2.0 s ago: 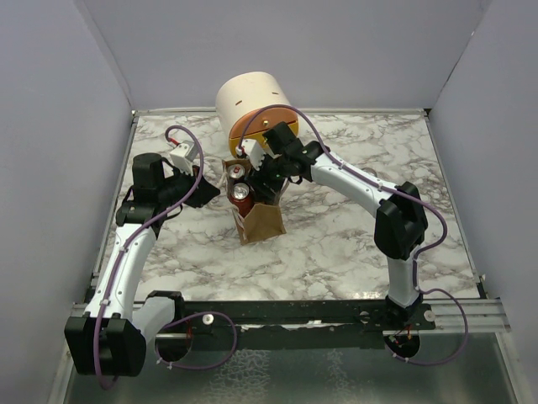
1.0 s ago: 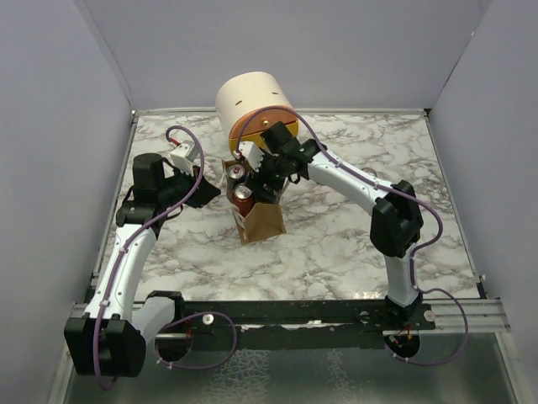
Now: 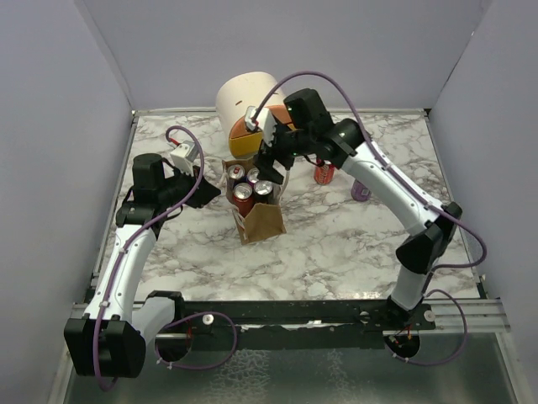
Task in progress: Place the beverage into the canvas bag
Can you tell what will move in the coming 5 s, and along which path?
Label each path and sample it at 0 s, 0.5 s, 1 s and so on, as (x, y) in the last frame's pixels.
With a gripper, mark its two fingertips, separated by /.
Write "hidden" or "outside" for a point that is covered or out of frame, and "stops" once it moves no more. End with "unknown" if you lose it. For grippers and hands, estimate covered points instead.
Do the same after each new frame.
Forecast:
red soda can: (324, 167) (324, 167) (324, 167) (324, 167) (324, 167) (326, 170) (323, 169) (313, 165) (292, 161) (264, 164) (249, 179)
robot's right gripper: (257, 177)/(265, 149) (314, 156)/(332, 133) (342, 165)/(363, 147) (327, 170)/(345, 153) (317, 167)/(332, 153) (319, 168)/(330, 158) (316, 164)/(327, 150) (312, 168)/(323, 152) (288, 160)/(296, 139) (263, 163)/(269, 139) (246, 184)/(248, 163)

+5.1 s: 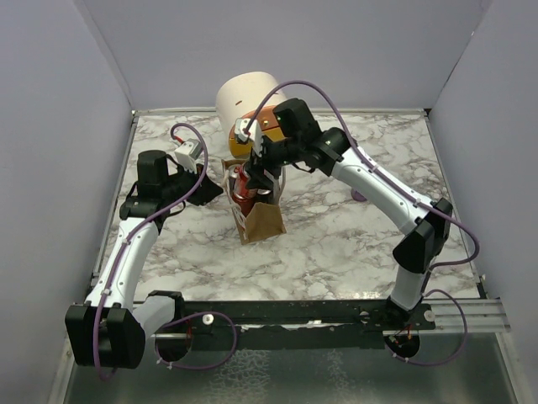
red soda can: (247, 181) (250, 190) (253, 200) (254, 208) (251, 213) (251, 217) stops
robot's right gripper: (245, 186)/(247, 164) (243, 195)/(245, 176) (251, 208)/(252, 189) (255, 214)/(255, 195) (250, 219)/(251, 200) (248, 224)/(248, 205) (248, 226)/(248, 207) (248, 226)/(247, 208) (247, 228)/(247, 207) (246, 227)/(246, 207) (239, 211)/(239, 189)

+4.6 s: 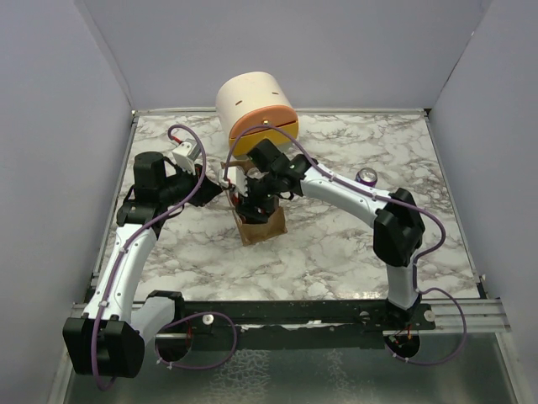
purple soda can: (363, 184) (363, 184) (363, 184) (363, 184) (363, 184) (363, 184) (363, 184) (363, 184) (363, 184) (362, 187) (335, 172)
robot's right gripper: (245, 225)/(245, 205) (241, 207)/(241, 183) (263, 188)/(267, 160) (332, 166)/(348, 138) (346, 178)/(371, 156) (343, 185)/(367, 166) (353, 176)/(379, 163) (354, 180)/(378, 168) (354, 184)/(375, 175) (356, 186)/(372, 178) (358, 153)/(373, 139)

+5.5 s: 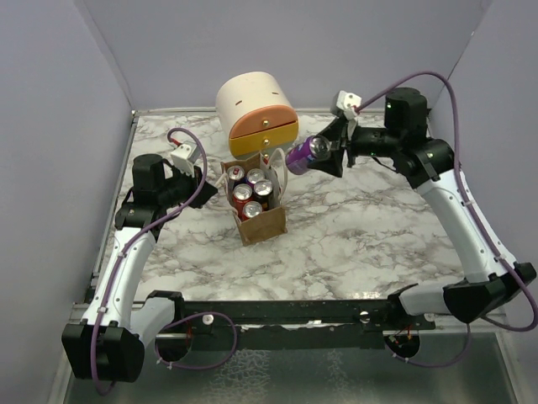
purple soda can: (307, 155) (275, 177) (256, 197) (262, 197) (267, 198) (270, 198) (270, 199) (269, 202) (268, 207) (268, 212) (267, 213)
robot's left gripper: (215, 188)/(217, 188) (211, 197)/(213, 198) stops
robot's right gripper: (308, 162)/(313, 139) (263, 196)/(262, 173) (255, 203)/(255, 182) (258, 209)/(258, 189) (267, 208)/(269, 188) (270, 200)/(274, 179) (269, 204)/(273, 184) (267, 201)/(273, 181) (266, 203)/(271, 183) (265, 214)/(270, 195) (266, 215)/(271, 196)

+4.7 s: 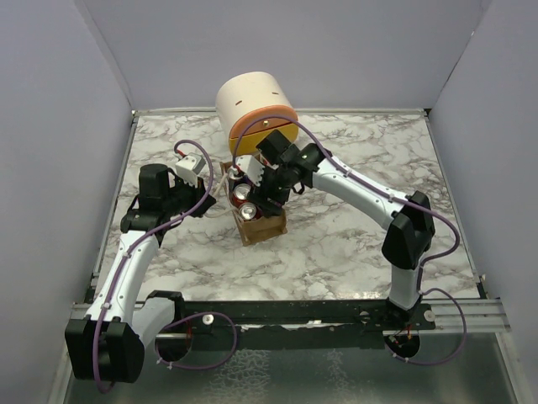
robot's right gripper: (265, 215)/(270, 196) (267, 215)/(272, 196) (268, 216)/(273, 197) (267, 217)/(274, 194) (266, 216)/(274, 190) (266, 206)/(271, 191) (269, 206)/(271, 199) (270, 210)/(273, 201) (264, 198)/(266, 190) (268, 206)/(269, 201) (267, 198)/(269, 192)

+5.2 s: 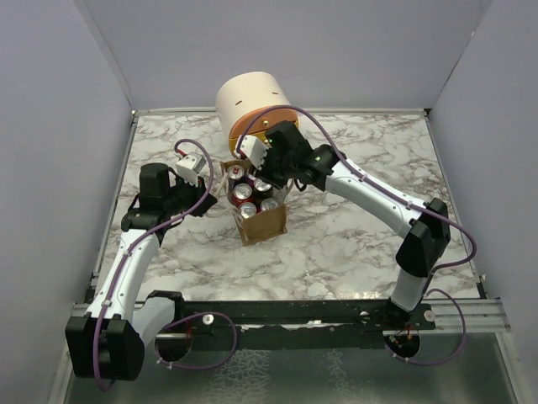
robot's left gripper: (215, 198)/(216, 199) (215, 198)/(216, 198) (213, 180)/(215, 181) (205, 162)/(223, 171) (175, 135)/(207, 145) (156, 125)/(193, 133) (152, 131)/(190, 141) (147, 135)/(186, 144) (148, 144)/(187, 154) (150, 146)/(188, 157) (151, 148)/(189, 158)
robot's right gripper: (263, 181)/(265, 174) (261, 184)/(264, 177) (271, 172)/(278, 156) (334, 158)/(355, 139) (357, 160)/(389, 144) (370, 150)/(405, 137) (382, 155)/(421, 142) (384, 161)/(423, 146) (393, 165)/(433, 151) (394, 169)/(434, 155) (390, 173)/(430, 159)

